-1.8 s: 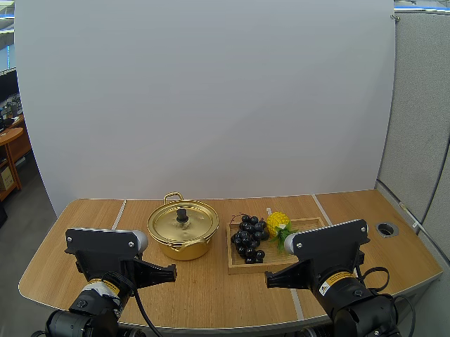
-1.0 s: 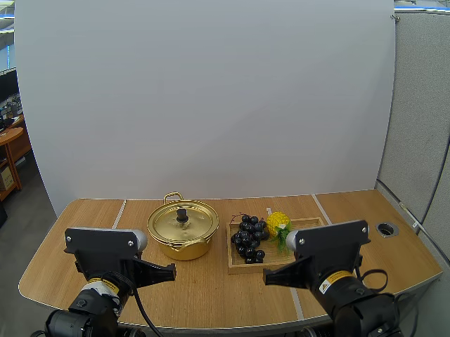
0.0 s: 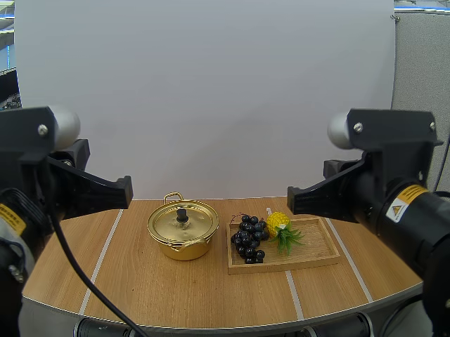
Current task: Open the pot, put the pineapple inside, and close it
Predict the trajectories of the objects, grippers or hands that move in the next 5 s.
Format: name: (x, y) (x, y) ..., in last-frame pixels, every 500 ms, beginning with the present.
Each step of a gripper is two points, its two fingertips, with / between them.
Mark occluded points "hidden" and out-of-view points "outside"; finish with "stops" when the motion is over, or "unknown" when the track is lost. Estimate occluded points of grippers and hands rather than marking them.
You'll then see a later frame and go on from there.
gold pot lid: (183, 221) (183, 221) (183, 221) (183, 221) (183, 221) (183, 221) (183, 221) (182, 221) (182, 221) (180, 201) (163, 90)
left gripper: (25, 142)/(84, 142) (37, 153)/(101, 149) (75, 151)/(128, 152) (113, 150)/(155, 155) (139, 163)/(171, 171) (157, 187)/(181, 196) (172, 207)/(188, 216) (175, 210)/(187, 216) (178, 212)/(187, 216) (176, 193)/(184, 196) (157, 80)/(167, 84)
right gripper: (327, 163)/(389, 161) (323, 166)/(375, 166) (305, 180)/(350, 179) (288, 195)/(324, 192) (280, 201)/(313, 197) stops

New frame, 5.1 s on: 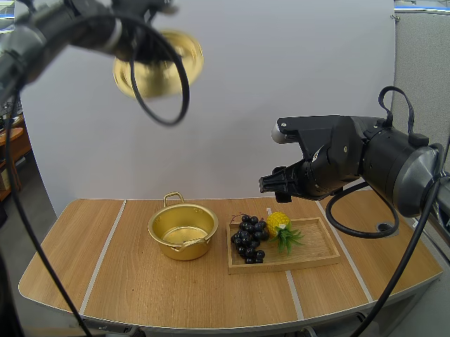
toy pineapple: (282, 230) (282, 230) (282, 230) (282, 230) (282, 230) (282, 230) (281, 230) (281, 230) (282, 225) (282, 219) (283, 218)
right gripper: (280, 200)/(313, 197) (280, 200)/(313, 197) (275, 194)/(308, 191) (265, 190)/(296, 187) (260, 202)/(289, 198) (261, 215)/(289, 211) (263, 222)/(290, 219) (264, 227)/(290, 225) (265, 223)/(289, 220) (266, 219)/(289, 216) (266, 218)/(289, 214)

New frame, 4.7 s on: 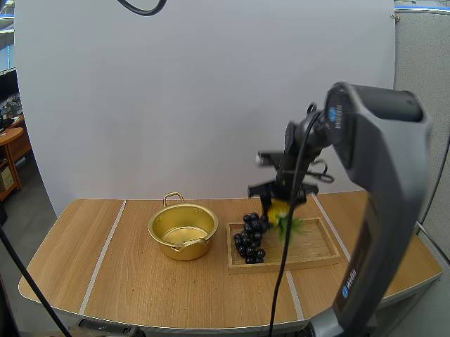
toy pineapple: (283, 217) (284, 218) (285, 220) (285, 221) (285, 229) (290, 234) (296, 237) (296, 237) (296, 237) (296, 237) (292, 234)
right gripper: (266, 217)/(289, 214) (266, 218)/(289, 215) (266, 219)/(290, 215) (266, 220)/(290, 216) (266, 227)/(289, 223) (270, 225)/(295, 220) (276, 221)/(301, 213) (283, 224)/(300, 206) (285, 237)/(293, 218) (284, 247)/(290, 226) (280, 244)/(286, 225)

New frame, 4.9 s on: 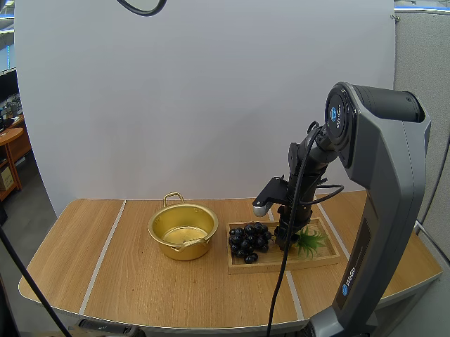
toy pineapple: (296, 237) (278, 219) (261, 202) (208, 200) (190, 210) (186, 219) (183, 226) stops
right gripper: (283, 249)/(289, 229) (265, 227)/(273, 209) (246, 206)/(256, 189) (192, 201)/(206, 186) (174, 212)/(192, 199) (170, 212)/(192, 200) (167, 210)/(192, 197) (165, 177)/(195, 164) (192, 134)/(229, 117) (262, 139)/(286, 108) (295, 206)/(294, 164)

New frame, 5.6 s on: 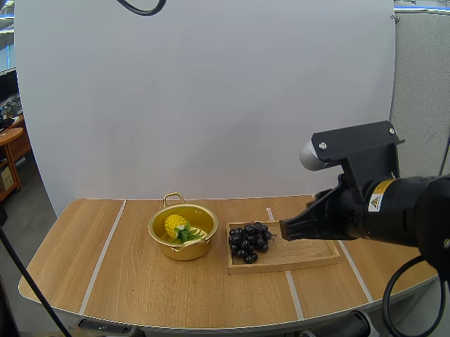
gold pot lid: hidden hidden hidden hidden (125, 15) (151, 96) (161, 135) (170, 173) (179, 212) (181, 215) (182, 219)
left gripper: outside outside outside outside (117, 4)/(127, 8) (146, 85)/(155, 89) (155, 125)/(164, 129) (165, 165)/(173, 168) (175, 204)/(183, 208) (174, 207)/(187, 214) (172, 209)/(191, 219)
right gripper: (314, 204)/(318, 197) (314, 219)/(319, 214) (303, 233)/(308, 230) (291, 244)/(295, 241) stops

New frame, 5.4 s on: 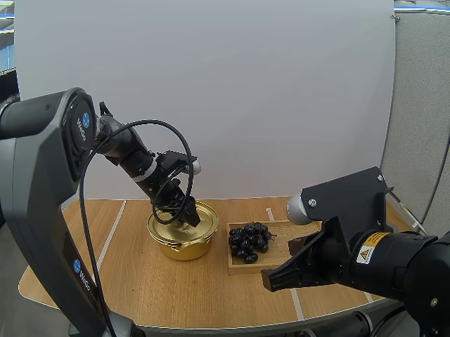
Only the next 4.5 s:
left gripper: (171, 211)/(195, 224) (165, 171)/(191, 186) (142, 100)/(184, 134) (78, 89)/(147, 130) (14, 139)/(108, 171) (33, 126)/(116, 130) (62, 152)/(115, 154) (90, 207)/(126, 203) (122, 234)/(130, 236) (131, 242)/(135, 243)
right gripper: (291, 244)/(295, 241) (291, 244)/(295, 241) (291, 244)/(295, 240) (293, 235)/(310, 230) (301, 203)/(349, 196) (310, 158)/(370, 154) (307, 175)/(352, 168) (301, 209)/(334, 204) (305, 233)/(313, 231) (302, 242)/(306, 242)

